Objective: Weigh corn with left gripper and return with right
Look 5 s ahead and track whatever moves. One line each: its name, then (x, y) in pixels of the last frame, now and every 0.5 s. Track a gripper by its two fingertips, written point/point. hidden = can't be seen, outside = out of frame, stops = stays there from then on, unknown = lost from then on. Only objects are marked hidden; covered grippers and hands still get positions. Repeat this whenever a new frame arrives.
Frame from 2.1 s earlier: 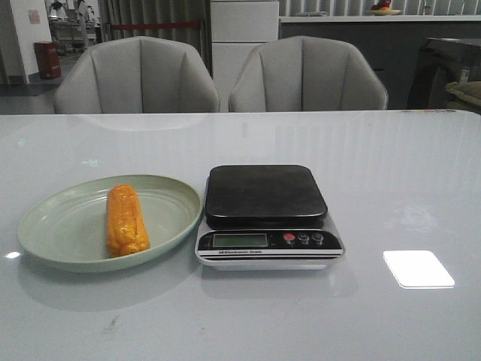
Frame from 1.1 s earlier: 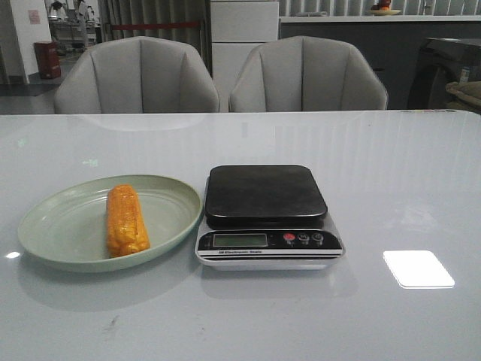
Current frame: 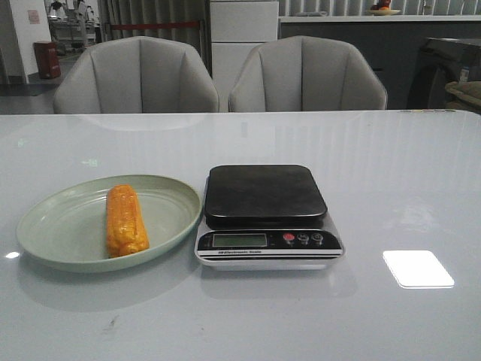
orange corn cob: (126, 220) (126, 220) (126, 220) (128, 218) (141, 202) (154, 187) (179, 171) (223, 174) (248, 179) stops
robot's left gripper: outside outside outside (9, 183)/(62, 184) (102, 200)/(148, 198) (124, 230)/(152, 230) (188, 173)/(213, 170) (242, 179)/(268, 174) (253, 186)/(290, 176) (242, 175)/(282, 165) (144, 138)/(189, 135)

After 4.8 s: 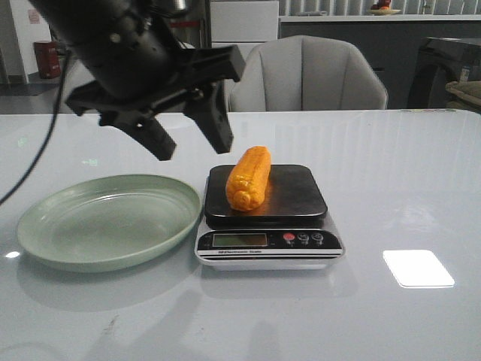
robot's left gripper: (191, 162)/(234, 156) (55, 97)/(100, 92) outside outside stops
robot's right gripper: outside outside outside outside outside outside outside (384, 85)/(446, 80) (226, 115)/(288, 121) (219, 161)/(275, 167) (222, 206)/(269, 211)

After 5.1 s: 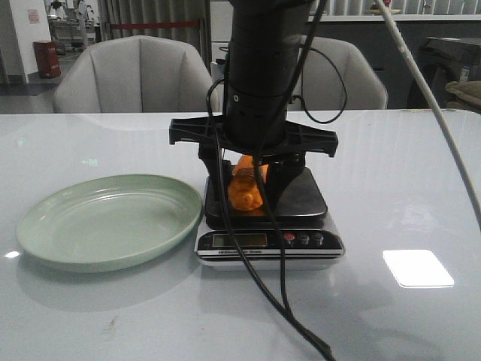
orange corn cob: (247, 181) (180, 158) (128, 197) (116, 215) (111, 222) stops
robot's right gripper: (224, 205)/(266, 210) (151, 177)/(195, 183) (99, 212)/(144, 221) (83, 217)/(143, 229) (157, 153)/(218, 157) (270, 95)/(323, 99) (366, 50)/(426, 57) outside outside outside outside

